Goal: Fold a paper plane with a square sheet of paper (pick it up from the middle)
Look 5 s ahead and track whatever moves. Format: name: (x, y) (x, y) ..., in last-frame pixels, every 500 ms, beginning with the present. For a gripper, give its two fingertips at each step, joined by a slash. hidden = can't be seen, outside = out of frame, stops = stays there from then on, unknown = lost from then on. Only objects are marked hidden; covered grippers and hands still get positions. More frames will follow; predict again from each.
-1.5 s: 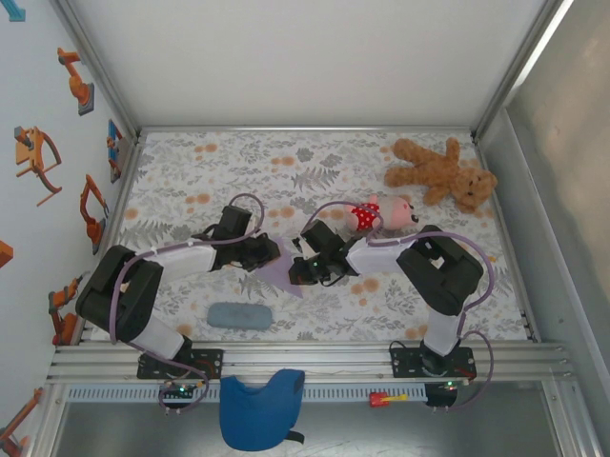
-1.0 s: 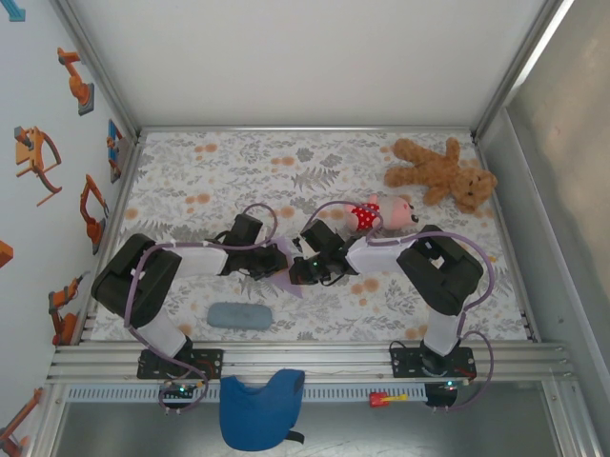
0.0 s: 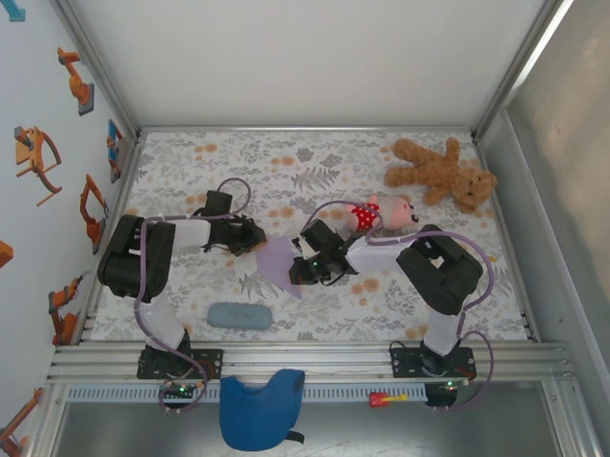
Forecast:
purple folded paper: (277, 263) (277, 262) (277, 261) (273, 246) (268, 231) (265, 222) (264, 217) (266, 213) (263, 216) (257, 221) (254, 221)
robot's left gripper: (264, 242)/(266, 241) (244, 222)/(250, 219) (227, 252)/(244, 237) (231, 252)/(248, 236) (242, 239)/(256, 227) (261, 227)/(268, 221) (267, 217)/(270, 216) (268, 219)/(269, 219) (265, 221)/(266, 221) (262, 224)/(264, 224) (265, 233)/(266, 234)
robot's right gripper: (292, 282)/(292, 282) (287, 269)/(290, 269) (285, 255)/(294, 254) (286, 254)/(288, 254) (277, 229)/(277, 229) (268, 212)/(268, 212) (270, 209)/(270, 209) (271, 209)/(271, 209) (292, 204)/(296, 205) (334, 208)/(341, 209) (366, 210)/(374, 212)

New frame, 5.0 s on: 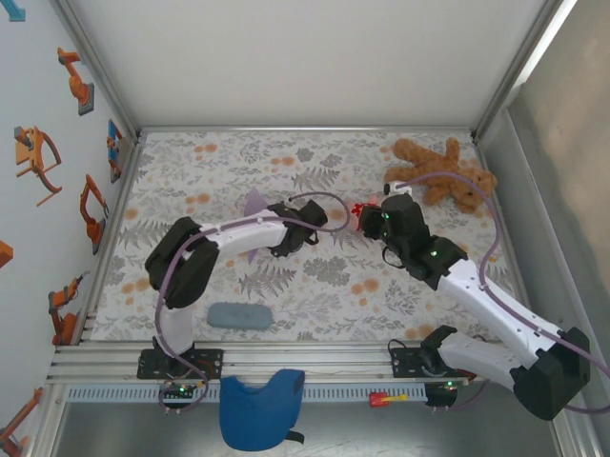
purple folded paper: (254, 221) hidden hidden hidden (279, 244) (280, 244) (287, 243) (293, 242) stops
robot's left gripper: (265, 233)/(266, 234) (269, 241)/(272, 243) (274, 243)/(279, 248) (291, 248)/(304, 254) (260, 253)/(280, 254) (257, 247)/(276, 244) (262, 250)/(277, 245) (274, 254)/(282, 250) stops
robot's right gripper: (366, 210)/(373, 212) (374, 214)/(382, 216) (374, 215)/(382, 217) (374, 216)/(384, 218) (365, 216)/(381, 221) (355, 216)/(372, 221) (345, 224)/(359, 230) (312, 251)/(319, 256) (300, 251)/(306, 256) stops

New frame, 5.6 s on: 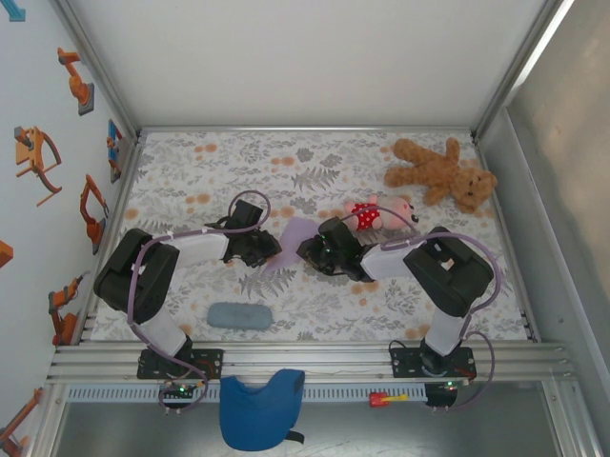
robot's left gripper: (275, 256)/(279, 253) (273, 257)/(279, 254) (270, 254)/(278, 250) (271, 254)/(286, 257) (283, 254)/(297, 264) (285, 254)/(293, 262) (287, 256)/(294, 262) (288, 255)/(296, 262) (292, 259)/(295, 262) (289, 261)/(291, 262) (293, 265)/(294, 265)
robot's right gripper: (298, 252)/(303, 256) (297, 250)/(300, 254) (300, 252)/(300, 252) (304, 249)/(304, 249) (303, 246)/(303, 246) (303, 245)/(303, 245) (305, 247)/(306, 247) (306, 248)/(306, 248) (305, 244)/(311, 252) (326, 232)/(335, 242) (326, 236)/(340, 244)

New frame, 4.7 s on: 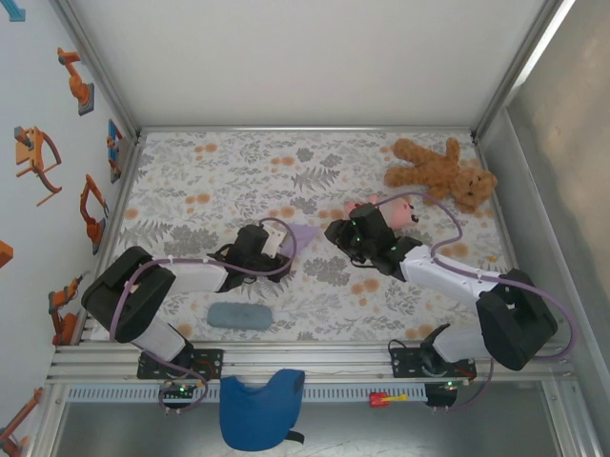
robot's right gripper: (329, 232)/(340, 241) (321, 243)/(334, 249) (305, 242)/(320, 246) (298, 242)/(315, 245) (299, 244)/(315, 247) (306, 228)/(322, 235) (312, 234)/(327, 241) (305, 238)/(321, 244) (295, 243)/(315, 246) (291, 243)/(309, 246) (290, 242)/(308, 245)

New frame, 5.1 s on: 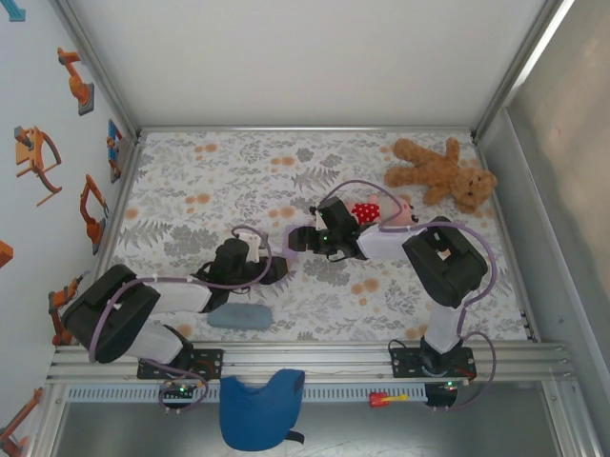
purple folded paper: (294, 248) (293, 248) (292, 248) (290, 247) (287, 246) (285, 246) (281, 247) (279, 247) (269, 247) stops
robot's left gripper: (280, 264)/(289, 265) (279, 266)/(288, 265) (282, 269)/(287, 267) (282, 269)/(285, 268) (282, 269)/(284, 268) (281, 267)/(282, 267) (280, 267)/(281, 266) (279, 267)/(281, 266) (276, 265)/(282, 262) (265, 259)/(272, 256) (277, 244)/(281, 242)
robot's right gripper: (290, 243)/(308, 245) (289, 243)/(307, 245) (289, 243)/(307, 245) (288, 244)/(306, 246) (289, 246)/(306, 246) (289, 245)/(306, 245) (284, 241)/(301, 240) (283, 240)/(299, 239) stops

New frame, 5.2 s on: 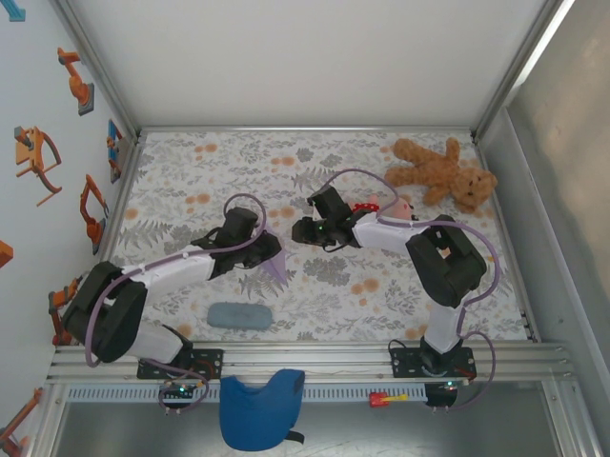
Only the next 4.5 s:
purple folded paper: (267, 250) (267, 251) (266, 251) (265, 251) (268, 249) (287, 238) (298, 241) (305, 243) (303, 241) (302, 239)
robot's left gripper: (275, 249)/(279, 247) (266, 261)/(269, 259) (265, 264)/(265, 263) (265, 263)/(266, 263) (263, 264)/(266, 262) (274, 250)/(287, 249) (288, 255)/(304, 261) (293, 257)/(307, 268) (292, 258)/(305, 268) (292, 259)/(302, 267)
robot's right gripper: (294, 235)/(304, 237) (296, 238)/(307, 240) (288, 241)/(298, 243) (272, 241)/(281, 242) (275, 245)/(275, 245) (304, 231)/(305, 231) (318, 242)/(318, 243) (315, 245)/(315, 245) (311, 246)/(311, 246) (309, 245)/(309, 245)

